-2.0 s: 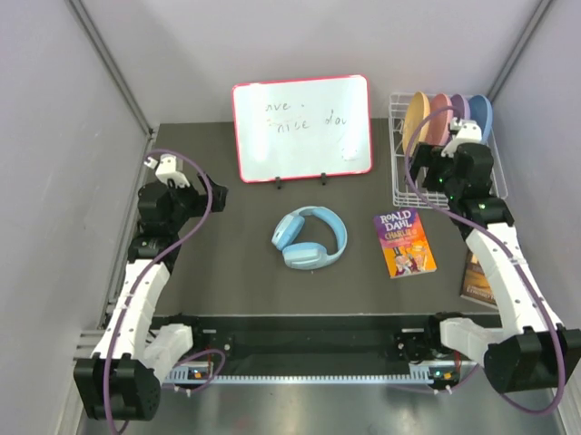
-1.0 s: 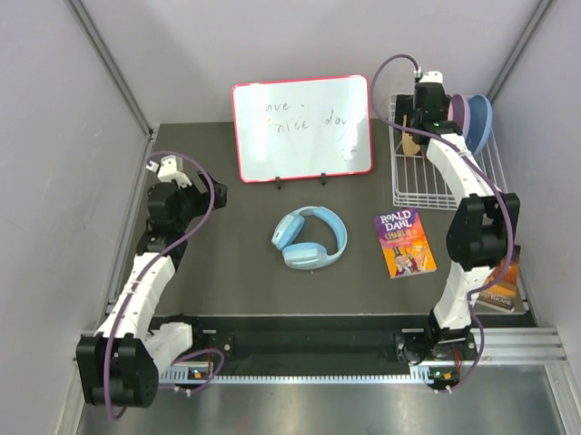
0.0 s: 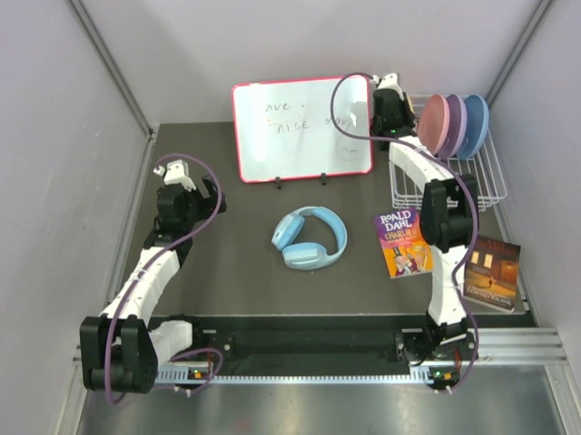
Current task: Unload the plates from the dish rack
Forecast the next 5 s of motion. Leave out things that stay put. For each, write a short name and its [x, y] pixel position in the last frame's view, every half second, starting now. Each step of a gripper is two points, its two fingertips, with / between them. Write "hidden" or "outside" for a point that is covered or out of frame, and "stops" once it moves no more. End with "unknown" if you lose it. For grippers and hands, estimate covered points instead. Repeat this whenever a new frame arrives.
yellow plate: [408, 122] [420, 103] [373, 113] [330, 181] [301, 192] [265, 205] [230, 218] [225, 226] [229, 229] stops
robot's left gripper: [195, 202]/[223, 194] [195, 203]/[223, 195] [221, 192]/[243, 186] [259, 187]/[274, 186] [291, 193]/[292, 193] [250, 190]/[252, 189] [202, 230]/[205, 229] [199, 246]/[215, 235] [195, 250]/[218, 233] [200, 233]/[224, 218] [204, 232]/[229, 218]
robot's right gripper: [408, 117]/[412, 116] [431, 98]/[433, 98] [414, 109]/[414, 109] [364, 174]/[365, 174] [353, 176]/[353, 176] [353, 168]/[384, 167] [415, 137]/[447, 143] [434, 139]/[464, 148] [440, 124]/[471, 131] [430, 125]/[457, 126] [432, 126]/[447, 125]

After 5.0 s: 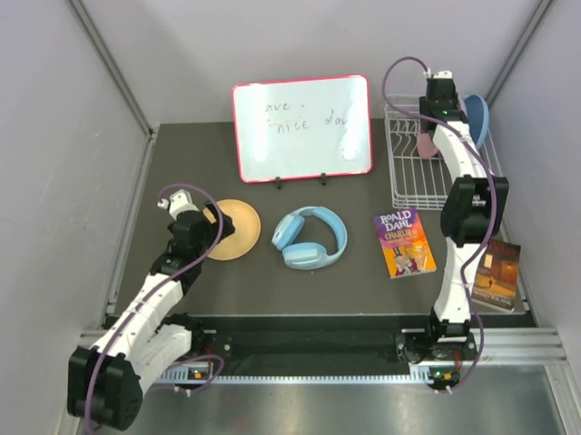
pink plate: [433, 126] hidden [439, 112] [393, 123] [339, 176] [315, 202] [301, 197] [250, 199] [222, 215] [228, 227] [229, 228]
robot's left gripper: [204, 232]/[229, 218] [204, 232]/[229, 218] [204, 227]/[230, 214] [234, 206]/[255, 201] [274, 208]/[291, 207] [283, 206]/[286, 206] [278, 205]/[278, 205] [211, 203]/[211, 202] [197, 236]/[197, 236] [193, 246]/[209, 235] [188, 235]/[214, 219]
robot's right gripper: [432, 126]/[447, 125] [433, 120]/[435, 119] [449, 116]/[451, 116] [414, 151]/[416, 152] [351, 199]/[353, 199] [340, 208]/[342, 208] [334, 207]/[355, 205] [388, 168]/[419, 170] [422, 148]/[454, 153] [432, 140]/[463, 147] [438, 123]/[468, 128]

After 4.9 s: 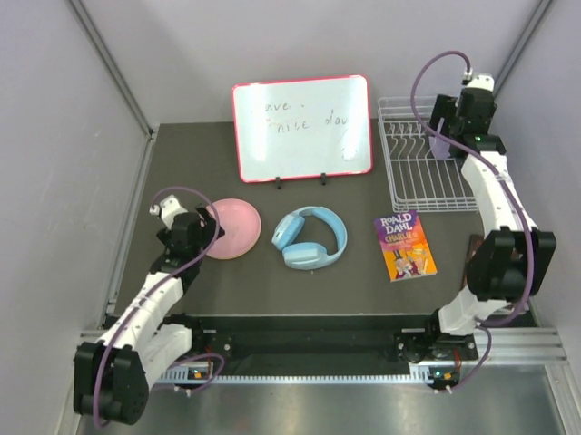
purple plate: [446, 127] [446, 127] hidden [438, 121] [401, 144] [362, 168] [346, 182] [329, 195] [258, 199] [215, 219] [225, 224]
robot's left gripper: [189, 240]/[215, 224] [195, 220]/[221, 206] [197, 219]/[223, 206] [197, 220]/[223, 207] [215, 212]/[239, 203] [257, 196]/[275, 193] [284, 198]/[303, 196] [297, 192]/[298, 192] [220, 198]/[220, 198] [186, 232]/[187, 232] [196, 241]/[215, 229]
robot's right gripper: [437, 125]/[468, 130] [444, 118]/[468, 118] [451, 124]/[454, 124] [448, 120]/[451, 119] [447, 113]/[450, 112] [391, 169]/[394, 169] [360, 196]/[363, 196] [348, 200]/[358, 200] [385, 167]/[416, 169] [428, 143]/[461, 149] [447, 136]/[478, 145]

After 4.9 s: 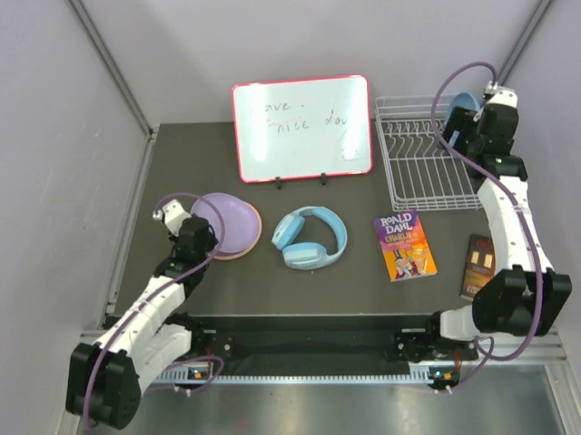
blue plate: [461, 125] [461, 125] [460, 125] [458, 125] [461, 122] [450, 106] [394, 141] [345, 192] [330, 203] [321, 208] [275, 203]
robot's left gripper: [198, 238]/[207, 231] [192, 236]/[217, 219] [196, 222]/[222, 207] [200, 221]/[227, 208] [202, 223]/[229, 210] [205, 221]/[232, 209] [232, 205]/[254, 199] [266, 206]/[286, 206] [277, 208]/[298, 210] [289, 208]/[289, 209] [243, 203]/[244, 203]
robot's right gripper: [446, 136]/[478, 144] [459, 122]/[492, 129] [458, 128]/[483, 129] [475, 129]/[476, 129] [473, 129]/[474, 129] [483, 116]/[484, 116] [430, 139]/[431, 139] [379, 200]/[380, 200] [363, 207]/[364, 207] [353, 211]/[355, 211] [358, 211]/[383, 210]

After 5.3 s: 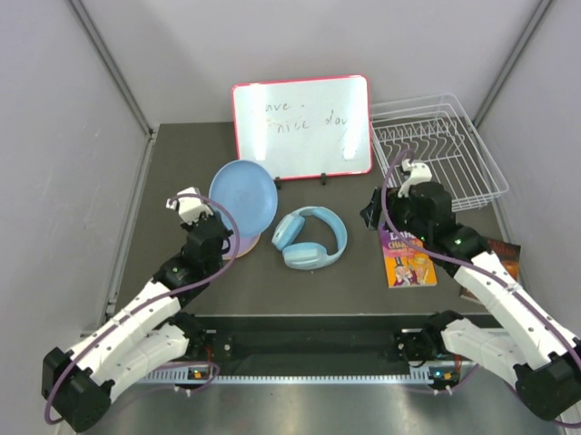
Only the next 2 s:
blue plate: [243, 199] [219, 218] [226, 225] stops
robot's left gripper: [215, 213]/[215, 213] [195, 234]/[195, 234] [193, 245]/[220, 230] [194, 222]/[224, 212] [205, 209]/[237, 208]
robot's right gripper: [363, 211]/[390, 209] [363, 217]/[390, 216] [362, 219]/[389, 218] [386, 214]/[420, 214] [417, 214]/[452, 223]

